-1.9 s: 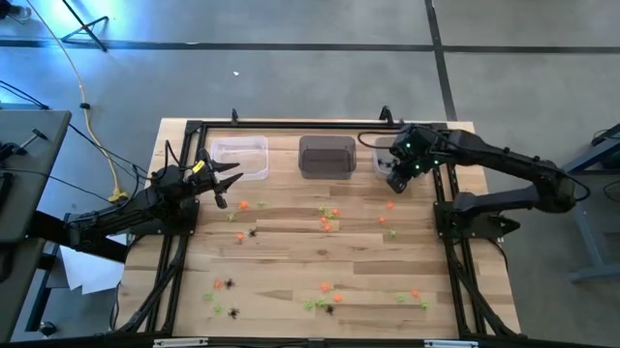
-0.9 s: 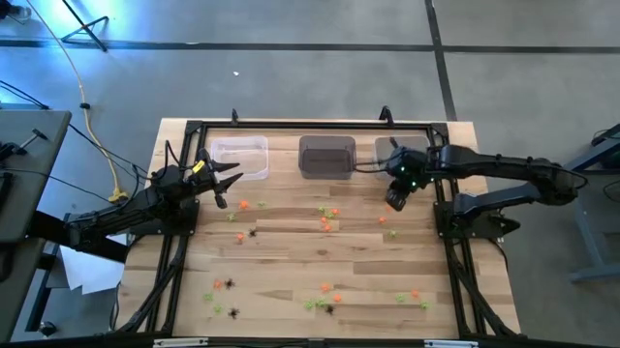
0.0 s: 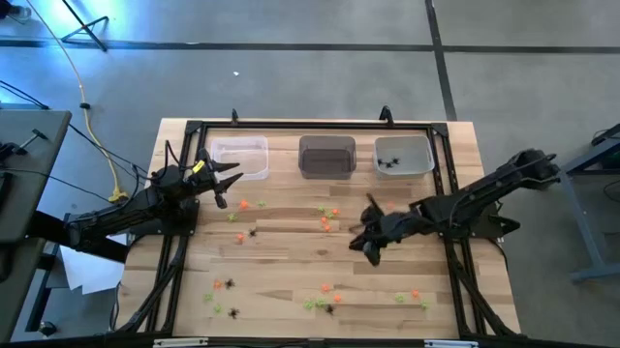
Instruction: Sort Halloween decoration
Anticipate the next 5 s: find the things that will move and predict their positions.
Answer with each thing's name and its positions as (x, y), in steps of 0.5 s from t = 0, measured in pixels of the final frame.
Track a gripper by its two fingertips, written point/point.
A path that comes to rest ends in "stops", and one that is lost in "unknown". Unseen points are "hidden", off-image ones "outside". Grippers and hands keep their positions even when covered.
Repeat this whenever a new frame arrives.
robot's right gripper: (349, 248)/(350, 245) (347, 283)/(348, 277) (340, 280)/(340, 274) (342, 276)/(343, 271) (343, 277)/(344, 272) (344, 275)/(345, 270) (342, 281)/(343, 276) (338, 303)/(339, 297) (339, 302)/(339, 297) (330, 310)/(330, 305) (326, 311)/(328, 306)

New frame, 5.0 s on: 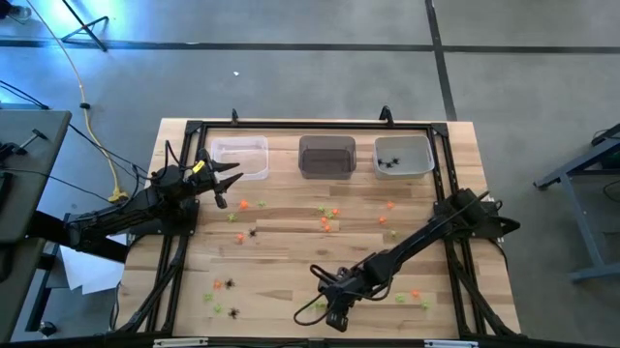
robot's right gripper: (326, 311)/(328, 306) (329, 311)/(331, 307) (334, 305)/(336, 301) (337, 303)/(338, 298) (339, 299)/(340, 297) (337, 301)/(337, 301) (336, 305)/(336, 305) (339, 306)/(339, 306) (341, 310)/(341, 310) (332, 305)/(332, 305) (322, 300)/(324, 293)

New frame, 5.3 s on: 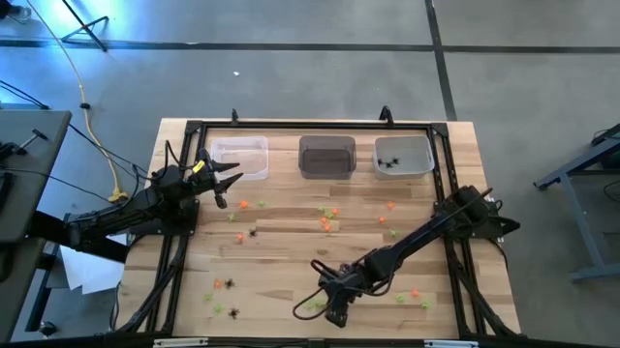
robot's right gripper: (327, 311)/(331, 302) (338, 317)/(342, 308) (336, 308)/(340, 299) (339, 300)/(339, 300) (342, 301)/(342, 301) (364, 253)/(364, 253) (385, 185)/(385, 184) (394, 149)/(394, 149) (394, 162)/(394, 162) (396, 170)/(399, 168) (397, 161)/(403, 157)

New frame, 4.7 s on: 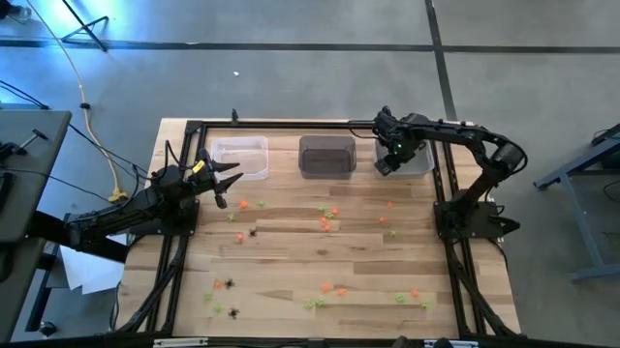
robot's right gripper: (394, 167)/(400, 163) (394, 164)/(400, 161) (338, 229)/(341, 224) (308, 257)/(309, 250) (334, 258)/(337, 251) (384, 241)/(391, 236) (391, 237)/(397, 232) (390, 237)/(396, 233) (391, 237)/(394, 234) (391, 232)/(391, 232) (370, 195)/(371, 195)

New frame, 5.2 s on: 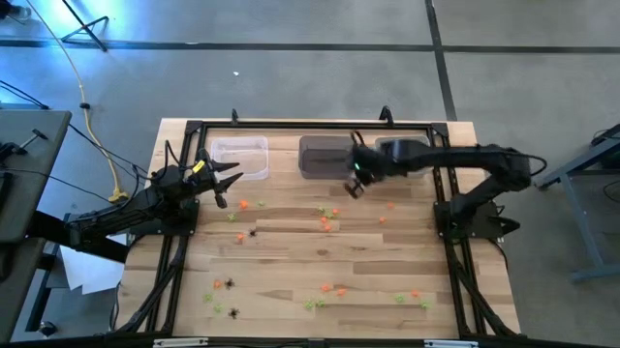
robot's right gripper: (359, 175)/(359, 174) (338, 156)/(338, 155) (335, 160)/(341, 154) (333, 174)/(338, 168) (321, 203)/(326, 197) (318, 211)/(322, 205) (318, 211)/(322, 207) (320, 210)/(320, 210) (323, 206)/(324, 206) (326, 198)/(327, 197) (327, 175)/(328, 174)

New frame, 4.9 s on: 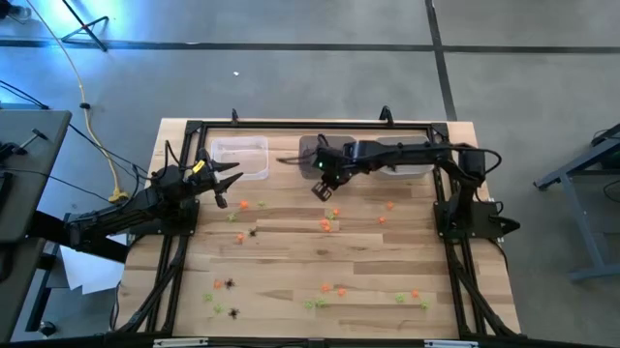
robot's right gripper: (327, 181)/(328, 181) (332, 154)/(333, 153) (331, 157)/(337, 152) (330, 196)/(336, 190) (331, 213)/(336, 207) (328, 221)/(334, 216) (327, 221)/(332, 216) (329, 219)/(331, 218) (325, 219)/(327, 217) (325, 213)/(327, 211) (331, 195)/(333, 193)

